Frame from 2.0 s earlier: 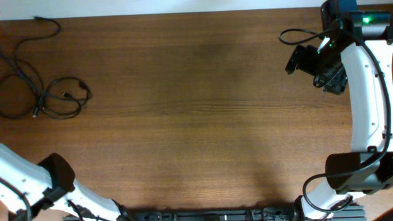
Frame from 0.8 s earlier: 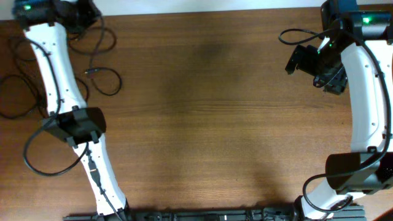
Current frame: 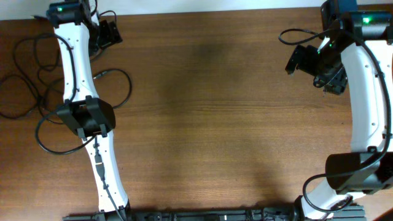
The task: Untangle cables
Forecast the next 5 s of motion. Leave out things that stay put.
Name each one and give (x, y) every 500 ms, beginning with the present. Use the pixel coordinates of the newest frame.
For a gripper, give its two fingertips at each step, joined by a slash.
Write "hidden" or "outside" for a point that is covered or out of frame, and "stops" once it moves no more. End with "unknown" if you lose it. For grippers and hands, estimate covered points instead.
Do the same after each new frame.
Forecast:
black cable with silver plug: (88, 69) (88, 69) (106, 67) (124, 65) (142, 63) stops
black cable with gold plug: (45, 74) (45, 74) (45, 74) (45, 74) (45, 74) (45, 74) (44, 74) (42, 77) (40, 85) stops
looped black cable: (38, 99) (38, 99) (38, 99) (38, 99) (38, 99) (37, 101) (36, 103) (35, 111) (34, 129) (33, 136) (33, 139)
robot's left gripper: (96, 53)/(119, 42) (26, 84)/(47, 65) (73, 75)/(73, 75) (112, 63)/(125, 54) (22, 90)/(41, 67) (25, 99)/(39, 82) (29, 105)/(29, 105) (20, 116)/(20, 116) (22, 146)/(25, 142) (18, 114)/(29, 101) (31, 118)/(37, 112)

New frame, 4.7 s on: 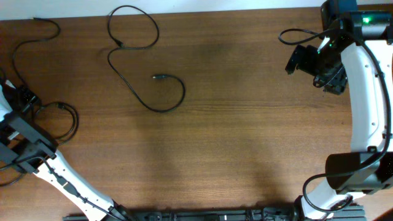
black cable with gold plug: (40, 85) (39, 85) (29, 65) (29, 58) (32, 57) stops
robot's left gripper: (32, 118)/(43, 107) (33, 117)/(36, 114) (29, 101)/(29, 101) (19, 62)/(19, 62) (33, 73)/(36, 65) (27, 84)/(32, 76) (69, 86)/(69, 86) (69, 93)/(69, 93) (69, 117)/(69, 117) (74, 58)/(74, 58) (148, 48)/(177, 54)
robot's right gripper: (290, 73)/(322, 89) (290, 73)/(322, 89) (290, 73)/(322, 89) (290, 73)/(322, 89) (290, 73)/(322, 89) (290, 73)/(322, 89) (290, 73)/(322, 89) (290, 73)/(322, 89) (290, 73)/(322, 89) (290, 73)/(322, 89) (284, 80)/(316, 95)

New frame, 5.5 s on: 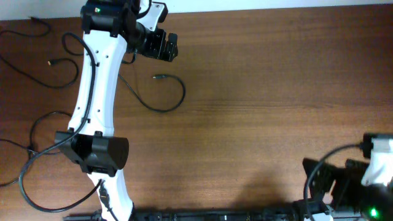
robot's left gripper: (147, 48)/(177, 54) (147, 48)/(177, 54) (147, 48)/(177, 54) (147, 48)/(176, 54) (147, 48)/(176, 54) (147, 48)/(176, 54) (147, 48)/(176, 54) (136, 88)/(168, 99) (111, 139)/(148, 151) (110, 122)/(144, 127) (101, 131)/(134, 127)
robot's right gripper: (304, 159)/(344, 160) (305, 168)/(344, 169) (294, 140)/(331, 138) (282, 122)/(316, 119) (278, 122)/(310, 119) stops

